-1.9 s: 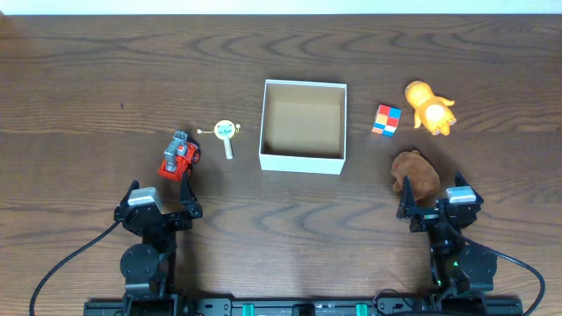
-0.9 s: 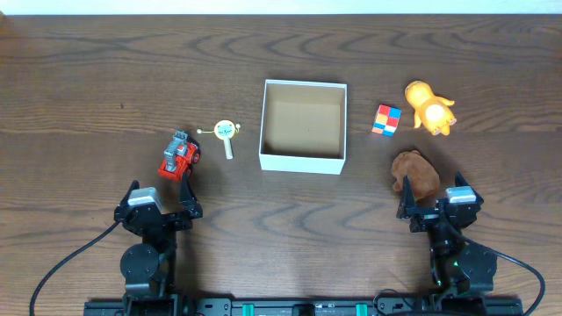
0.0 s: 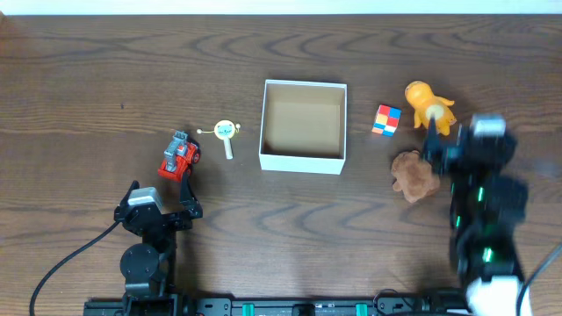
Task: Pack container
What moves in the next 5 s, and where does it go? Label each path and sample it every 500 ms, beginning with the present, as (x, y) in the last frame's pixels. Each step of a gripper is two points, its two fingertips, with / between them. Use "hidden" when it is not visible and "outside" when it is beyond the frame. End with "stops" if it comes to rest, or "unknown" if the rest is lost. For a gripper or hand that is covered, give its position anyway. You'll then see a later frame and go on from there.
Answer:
robot's right gripper: (432, 111)/(489, 111) (384, 63)/(429, 59) (387, 70)/(419, 80) (374, 90)/(404, 99) (381, 98)/(399, 103) (384, 93)/(403, 96) (370, 86)/(390, 87) (322, 76)/(343, 71) (296, 87)/(316, 82) (299, 76)/(319, 75) (286, 85)/(305, 85)

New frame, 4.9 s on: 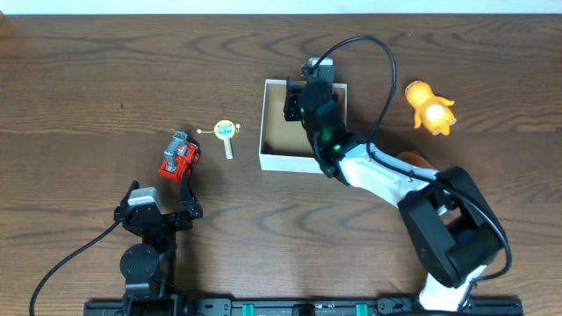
multicolored puzzle cube: hidden hidden hidden (280, 124) (280, 124) (280, 120) (280, 117) (281, 110) (282, 100) stops
robot's right gripper: (288, 82)/(307, 82) (283, 92)/(301, 92) (281, 90)/(299, 90) (271, 84)/(295, 84) (273, 98)/(296, 91) (276, 105)/(291, 97) (266, 122)/(298, 100) (273, 121)/(291, 108) (274, 95)/(292, 86) (271, 95)/(297, 82) (273, 91)/(299, 80)

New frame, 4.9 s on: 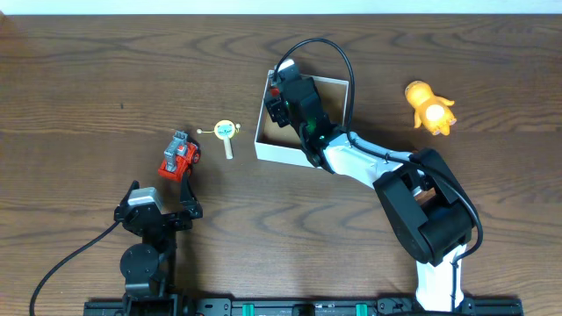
multicolored puzzle cube: (281, 99) (281, 102) (281, 103) (282, 107) stops
robot's right gripper: (270, 91)/(297, 79) (293, 92)/(306, 88) (301, 125)/(311, 122) (307, 139)/(315, 135) (309, 130)/(325, 122) (332, 107)/(336, 106) (331, 99)/(331, 99) (329, 103)/(329, 103) (341, 86)/(341, 86) (336, 83)/(337, 82) (308, 81)/(334, 70)

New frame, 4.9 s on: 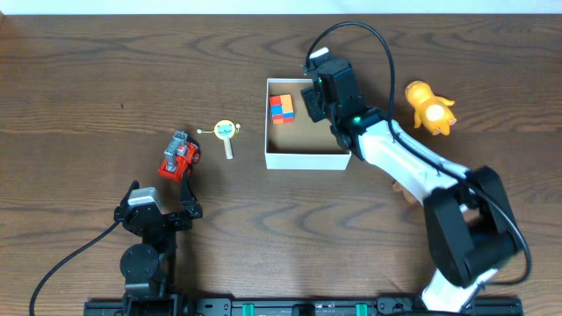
brown plush animal: (415, 176) (415, 176) (415, 176) (415, 176) (416, 176) (413, 149) (376, 82) (320, 67) (312, 87) (311, 93) (313, 96)
robot's right gripper: (308, 88)/(330, 79) (371, 87)/(407, 82) (414, 128)/(451, 132) (401, 162)/(444, 166) (401, 173)/(433, 174) (416, 152)/(418, 152) (374, 60)/(376, 59) (318, 70)/(320, 68) (313, 92)/(314, 90) (318, 93)/(318, 91) (322, 97)/(322, 95)

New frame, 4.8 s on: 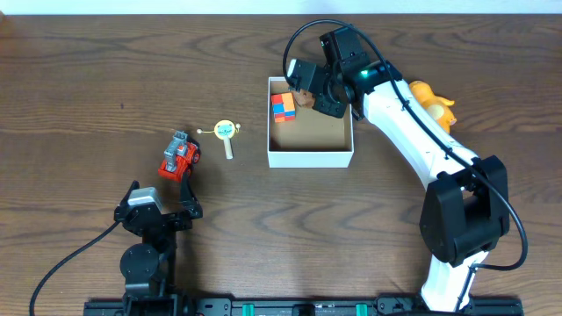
brown plush animal: (312, 94) (314, 99) (315, 103) stops
robot's right gripper: (320, 94)/(321, 92) (322, 99)/(323, 97) (322, 107)/(323, 103) (314, 109)/(325, 83) (308, 98)/(324, 72) (369, 88)/(402, 70) (441, 105)/(479, 100) (416, 118)/(448, 111) (410, 118)/(446, 108) (406, 114)/(444, 104) (406, 114)/(444, 103)

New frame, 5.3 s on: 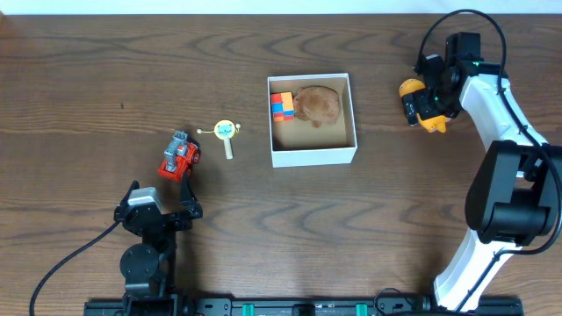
robot's left gripper: (138, 182)/(184, 175) (141, 187)/(186, 180) (123, 158)/(173, 149) (146, 142)/(190, 148) (157, 150)/(195, 158) (167, 150)/(185, 154) (165, 141)/(178, 144) (155, 136)/(191, 143) (156, 145)/(189, 144) (158, 150)/(190, 146) (163, 148)/(185, 145)

